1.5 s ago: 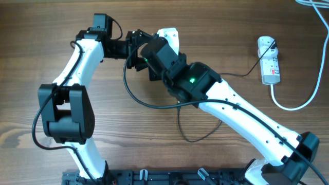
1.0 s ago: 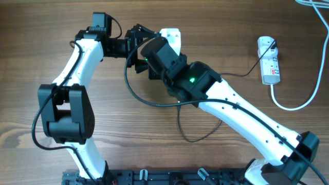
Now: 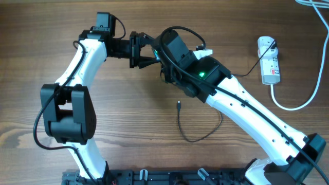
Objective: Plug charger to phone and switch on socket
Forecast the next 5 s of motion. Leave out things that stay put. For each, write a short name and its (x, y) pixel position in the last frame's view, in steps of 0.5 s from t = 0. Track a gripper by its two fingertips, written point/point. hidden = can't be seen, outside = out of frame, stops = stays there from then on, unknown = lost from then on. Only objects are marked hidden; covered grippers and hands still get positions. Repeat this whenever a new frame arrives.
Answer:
blue-screen smartphone: (162, 58) (162, 58) (162, 58) (161, 58) (155, 59) (146, 62) stops
robot's left gripper: (162, 59)/(163, 44) (163, 57)/(164, 46) (163, 53)/(163, 51) (162, 54)/(163, 54) (154, 60)/(154, 59) (143, 62)/(143, 62) stops
robot's right gripper: (167, 54)/(167, 55) (165, 55)/(165, 56) (164, 54)/(164, 56) (164, 38)/(176, 65) (185, 83)/(214, 86) (185, 104)/(202, 103) (176, 112)/(189, 112) (174, 111)/(185, 112) (174, 110)/(182, 111) (176, 110)/(180, 110) (177, 110)/(181, 111)

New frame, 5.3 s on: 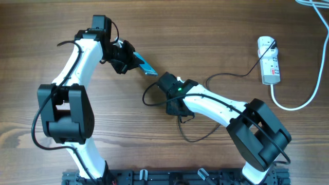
blue-screen smartphone: (145, 64) (152, 52) (160, 50) (164, 53) stops
black charger cable: (214, 101) (210, 97) (209, 95) (207, 91) stops
robot's left gripper: (143, 64)/(143, 64) (153, 53)/(153, 53) (165, 51)/(165, 51) (165, 55)/(166, 55) stops
robot's right gripper: (178, 111)/(180, 111) (174, 106)/(174, 106) (171, 101)/(172, 101) (167, 91)/(167, 91) (170, 87)/(170, 87) stops

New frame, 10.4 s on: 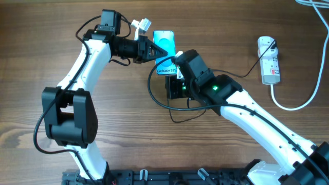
blue-screen smartphone: (164, 52) (163, 49) (159, 61) (159, 74) (165, 82) (164, 82) stops
black charger cable: (207, 88) (207, 86) (206, 90) (206, 95) (208, 97) stops
robot's left gripper: (166, 54)/(166, 54) (165, 52)/(165, 51) (160, 58)/(160, 58) (161, 78)/(161, 78) (166, 82)/(167, 82) (164, 82)/(166, 82) (161, 83)/(166, 82) (151, 86)/(169, 82) (124, 63)/(150, 60) (103, 53)/(132, 47) (102, 53)/(131, 47)
robot's right gripper: (167, 85)/(167, 85) (166, 81)/(167, 80) (158, 84)/(182, 80) (161, 88)/(186, 87) (162, 88)/(187, 88) (163, 90)/(188, 90) (164, 91)/(189, 91) (166, 95)/(191, 95) (176, 98)/(203, 99) (263, 41)/(284, 62) (296, 50)/(313, 71)

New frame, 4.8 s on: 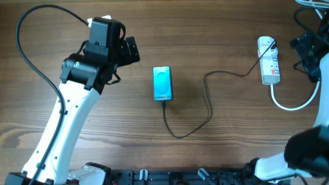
robot's right gripper: (299, 49)/(315, 73) (283, 55)/(302, 72) (277, 61)/(297, 75) (277, 59)/(297, 73) (276, 59)/(295, 73) (274, 61)/(292, 76) (289, 58)/(309, 77) (253, 85)/(280, 97) (254, 99)/(280, 111) (254, 99)/(280, 111) (254, 100)/(283, 104)

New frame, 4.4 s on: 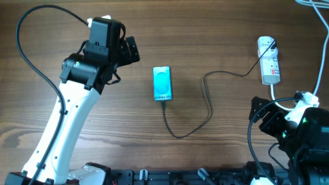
robot's left gripper: (102, 53)/(131, 47) (102, 53)/(131, 47) (102, 53)/(131, 47) (102, 53)/(131, 47) (102, 53)/(131, 47) (102, 53)/(131, 47) (102, 53)/(131, 47) (102, 53)/(131, 47) (93, 79)/(123, 72) (110, 79)/(136, 82) (108, 93)/(133, 100)
robot's right gripper: (254, 99)/(280, 111) (256, 100)/(284, 106) (237, 100)/(264, 97) (233, 94)/(260, 89) (232, 96)/(258, 93) (232, 96)/(261, 92) stops

